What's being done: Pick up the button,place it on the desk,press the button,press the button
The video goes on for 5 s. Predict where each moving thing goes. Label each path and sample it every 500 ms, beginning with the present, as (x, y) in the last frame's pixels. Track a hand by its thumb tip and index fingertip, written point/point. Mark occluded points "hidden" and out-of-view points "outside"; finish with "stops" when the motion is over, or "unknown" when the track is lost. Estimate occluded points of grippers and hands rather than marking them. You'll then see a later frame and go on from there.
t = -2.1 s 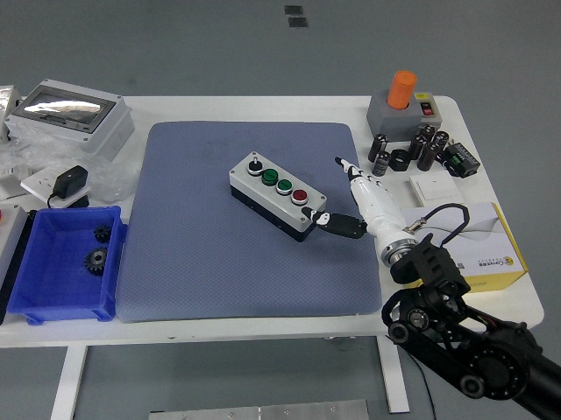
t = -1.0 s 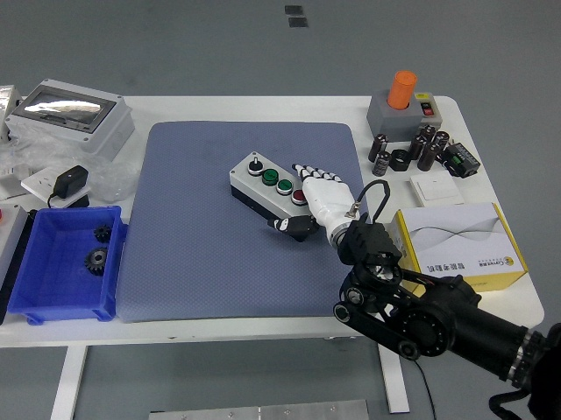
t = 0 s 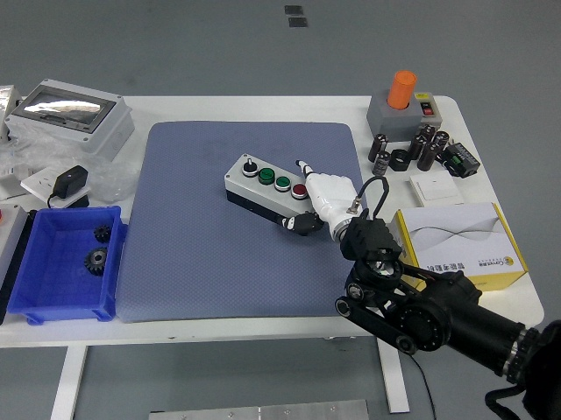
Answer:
grey push-button control box: (273, 194) (267, 197) (250, 183) (233, 206) (224, 241) (228, 241) stops
white and black robot hand: (279, 220)/(297, 163) (274, 224)/(291, 175) (259, 211)/(276, 162) (249, 233)/(256, 180) (245, 264)/(244, 210) (248, 264)/(247, 212) (250, 264)/(246, 208) (252, 262)/(242, 195) (254, 260)/(248, 194) (261, 264)/(259, 197) (274, 253)/(276, 186)

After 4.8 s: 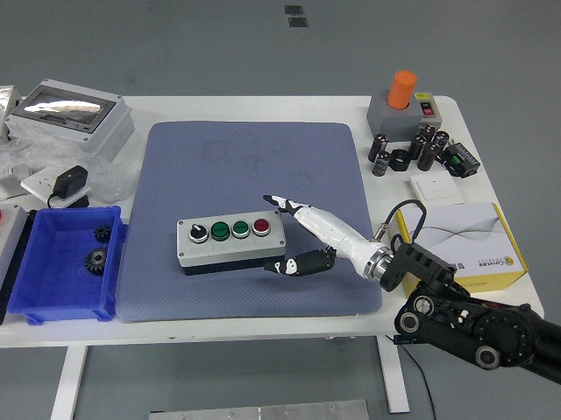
white and black robot hand: (265, 266)/(265, 198) (287, 233)/(293, 168) (303, 222)/(305, 163) (299, 232)/(285, 198) (282, 232)/(263, 223) (278, 235)/(256, 224) (276, 214)/(252, 199) (362, 156)/(357, 118) (425, 130)/(460, 85) (437, 125)/(466, 87) (437, 122)/(456, 91)

